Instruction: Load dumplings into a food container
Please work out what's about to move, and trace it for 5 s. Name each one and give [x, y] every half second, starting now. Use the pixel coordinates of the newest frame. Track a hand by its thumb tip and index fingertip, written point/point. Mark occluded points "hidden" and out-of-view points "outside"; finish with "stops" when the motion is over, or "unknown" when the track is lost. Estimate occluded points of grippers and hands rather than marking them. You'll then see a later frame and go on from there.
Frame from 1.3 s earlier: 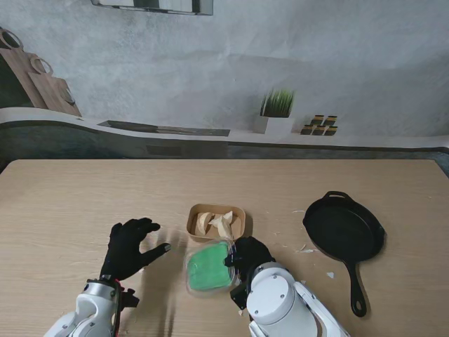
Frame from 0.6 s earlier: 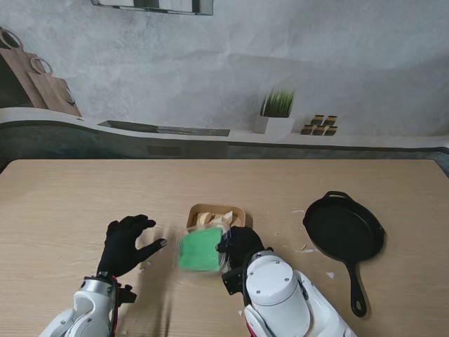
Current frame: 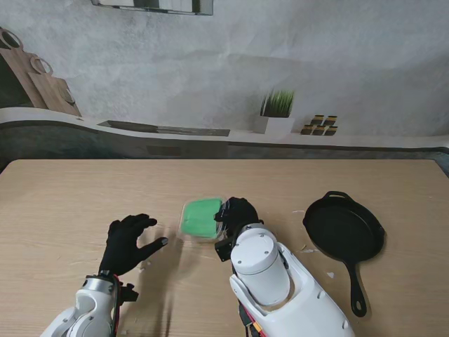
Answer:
clear lid with green top: [204, 218] [212, 217] [215, 217] [213, 219] [213, 221] [213, 222] [214, 222] [215, 222] stops
left robot hand: [166, 240]/[156, 222] [168, 241]/[157, 222] [168, 241]/[157, 222] [167, 240]/[156, 222] [166, 241]/[156, 222] [172, 227]/[169, 209] [187, 224]/[186, 206] [200, 224]/[200, 206] [203, 224]/[204, 207] [204, 226]/[204, 208] [204, 228]/[202, 207]
right robot hand: [215, 218]/[223, 207] [223, 217]/[230, 207] [229, 218]/[236, 208] [229, 215]/[236, 207] [234, 213]/[246, 197] [238, 216]/[240, 198] [239, 221]/[238, 204] [240, 225]/[238, 210] [241, 227]/[239, 211] stops

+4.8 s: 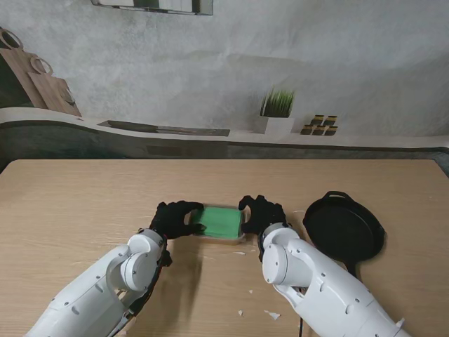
left robot hand: [205, 228]/[203, 207] [201, 228]/[199, 206] [194, 225]/[195, 206] [191, 225]/[194, 206] [190, 225]/[198, 207] [190, 224]/[198, 207] [191, 223]/[198, 207] [193, 227]/[193, 204] [189, 213]/[184, 186] [182, 227]/[175, 198] [180, 243]/[173, 213]
right robot hand: [241, 228]/[239, 208] [240, 231]/[241, 211] [240, 228]/[239, 207] [238, 229]/[237, 209] [237, 230]/[237, 209] [237, 230]/[238, 210] [236, 231]/[239, 211] [233, 227]/[234, 206] [229, 213]/[231, 191] [237, 219]/[236, 197] [243, 237]/[239, 211]

